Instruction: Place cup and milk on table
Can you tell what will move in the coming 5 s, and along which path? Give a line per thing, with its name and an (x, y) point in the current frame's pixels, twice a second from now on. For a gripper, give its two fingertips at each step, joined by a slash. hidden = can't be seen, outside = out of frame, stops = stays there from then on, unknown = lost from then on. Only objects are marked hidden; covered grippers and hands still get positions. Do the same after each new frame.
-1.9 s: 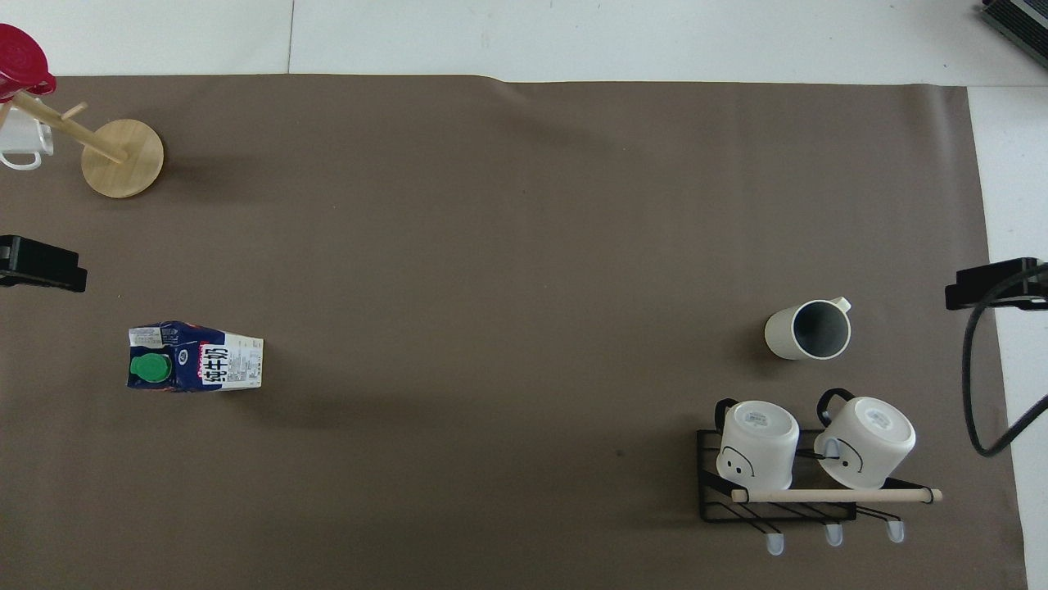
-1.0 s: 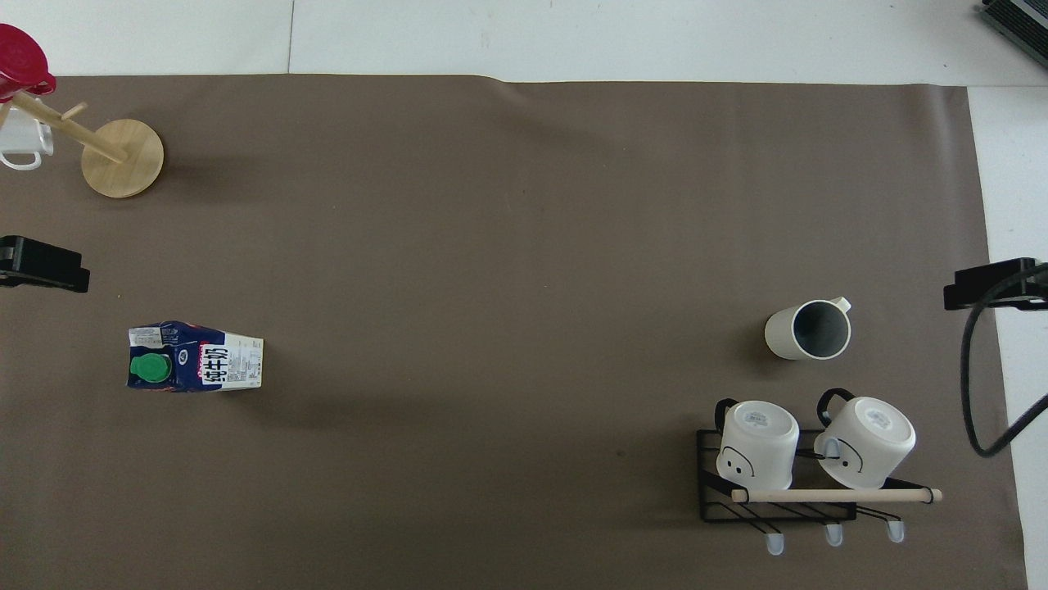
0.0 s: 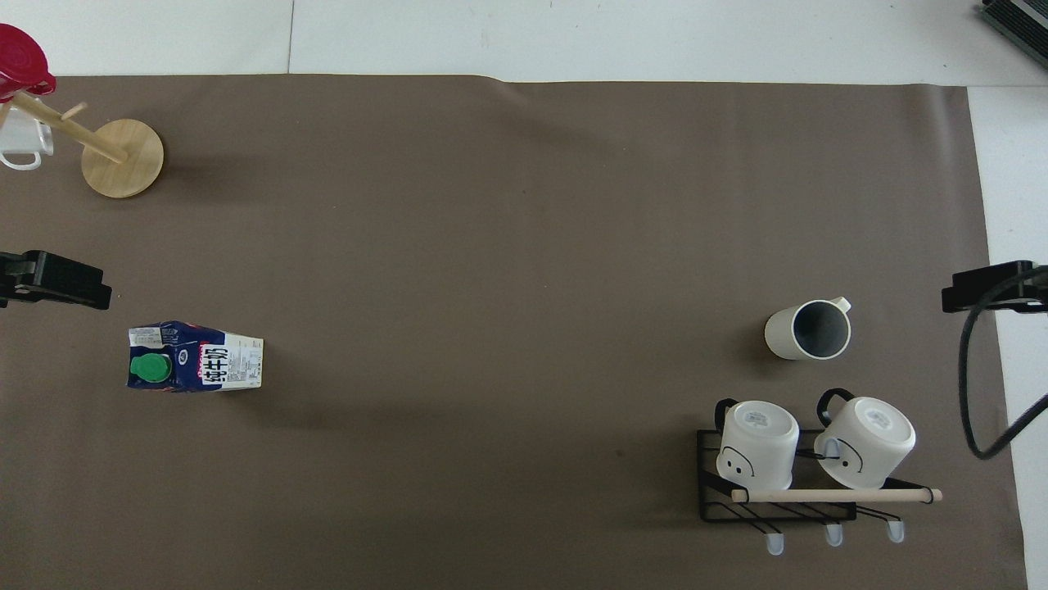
robot's right gripper: outside/(952, 300) outside/(949, 301) (1043, 309)/(945, 304) (1020, 299)/(927, 294) (921, 289)/(844, 287) (839, 296)/(773, 297) (827, 310)/(765, 310) (819, 315)/(759, 315) (810, 316)/(761, 316) (787, 316)/(773, 316) (779, 304)/(776, 304)

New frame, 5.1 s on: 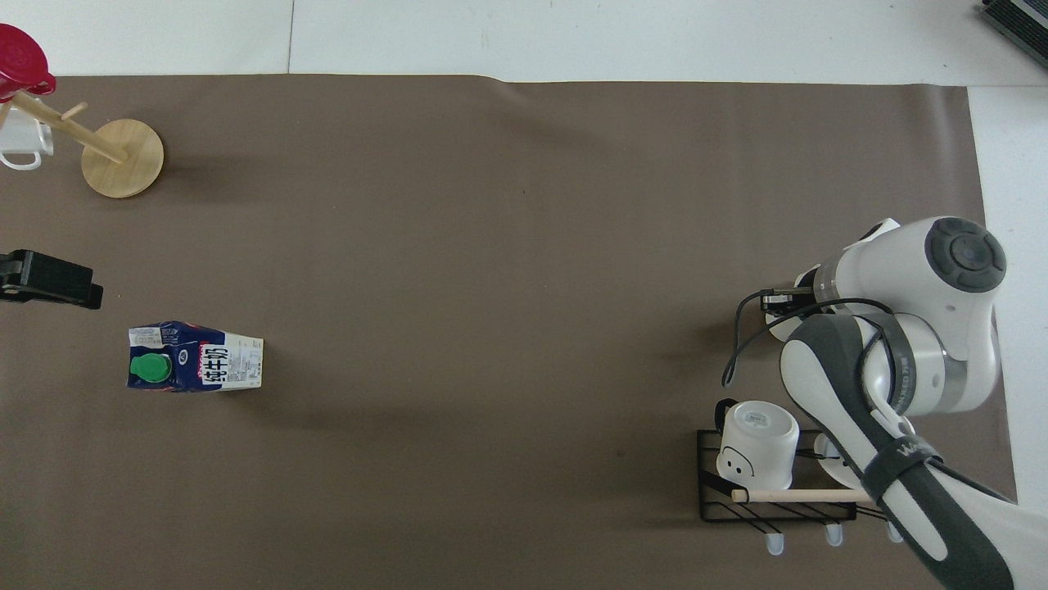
white mug with dark interior: (812, 313) (718, 289) (665, 295) hidden hidden hidden hidden hidden (547, 341) stops
robot's left gripper: (88, 296)/outside (86, 295)/outside (87, 298)/outside (105, 319)/(13, 320) (142, 345)/(57, 347) (164, 354)/(85, 351) (178, 353)/(103, 347) (187, 355)/(114, 350) (189, 346)/(117, 336) (191, 349)/(120, 338) (187, 348)/(131, 339)
robot's right gripper: (776, 297)/(773, 296) (700, 273)/(697, 272) (617, 287)/(614, 286) (548, 319)/(545, 317) (528, 327)/(526, 325) (527, 332)/(524, 330) (544, 342)/(506, 323) (563, 324)/(502, 302) (665, 309)/(593, 293) (805, 287)/(726, 274) (924, 276)/(839, 265)

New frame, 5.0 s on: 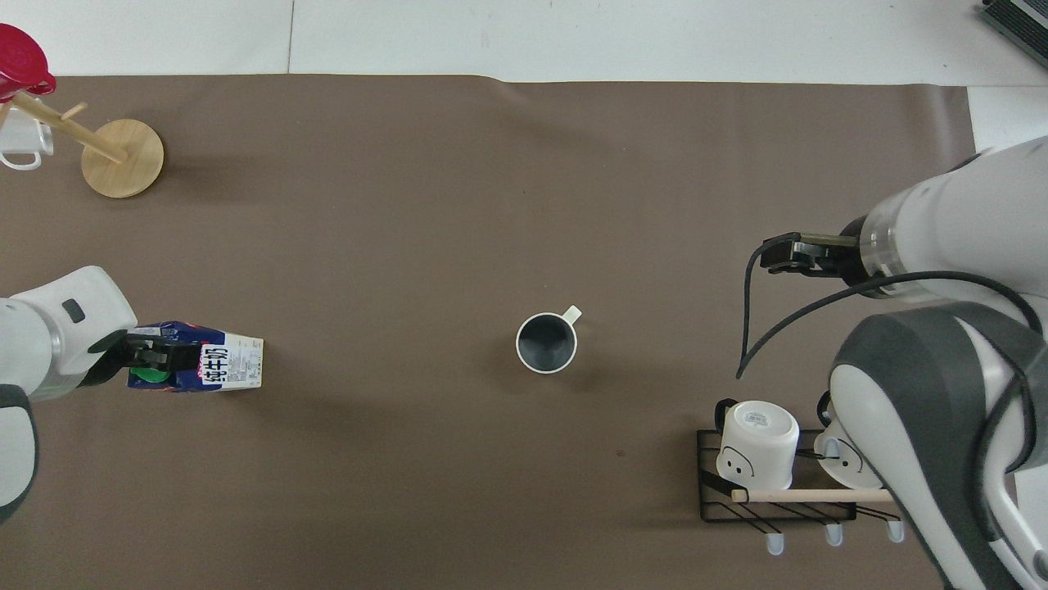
blue milk carton: (196, 357) (195, 356) (195, 351) (248, 354) (349, 353) (395, 346) (422, 343) (434, 346) (440, 345) stops
robot's left gripper: (187, 348)/(131, 339) (179, 346)/(142, 341) (181, 341)/(146, 338) (275, 348)/(239, 350) (349, 342)/(314, 346) (402, 333)/(370, 338) (417, 326)/(385, 332) (431, 330)/(398, 337) (446, 329)/(414, 334) (451, 333)/(414, 338) (451, 336)/(415, 338)
robot's right gripper: (920, 276)/(836, 264) (997, 276)/(907, 261) outside/(966, 279) outside/(952, 288) (1040, 310)/(943, 299) outside/(961, 303) (1040, 310)/(944, 298) (1035, 310)/(939, 299) (1041, 306)/(944, 294) stops

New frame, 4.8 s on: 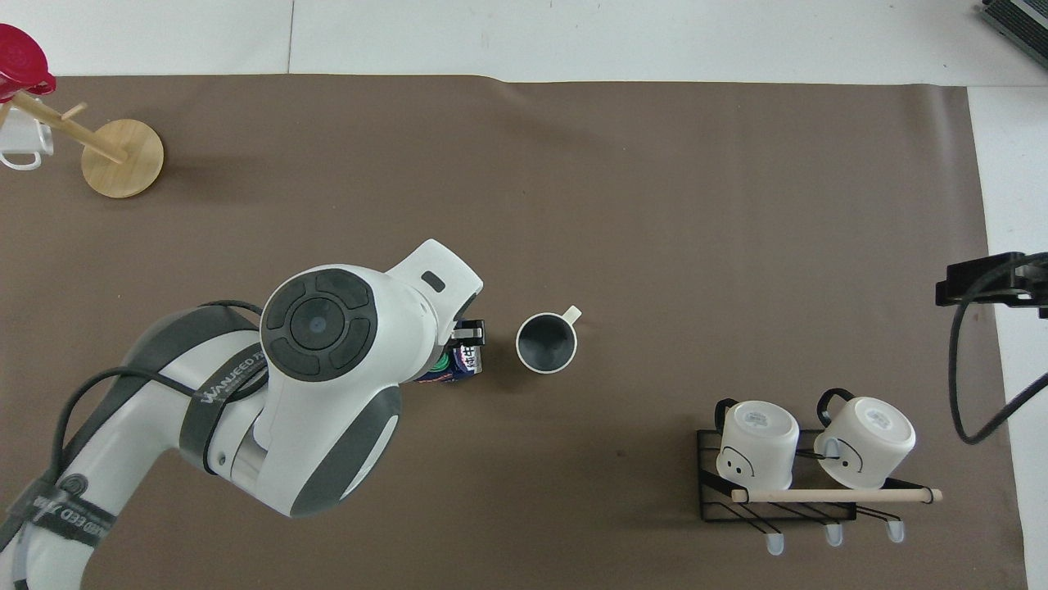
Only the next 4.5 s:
robot's left gripper: (451, 335)/(415, 338) (458, 336)/(407, 339) (463, 331)/(392, 336) (418, 305)/(340, 312) (290, 276)/(202, 282) (186, 290)/(93, 295) (146, 294)/(49, 296) (127, 293)/(30, 296) stops

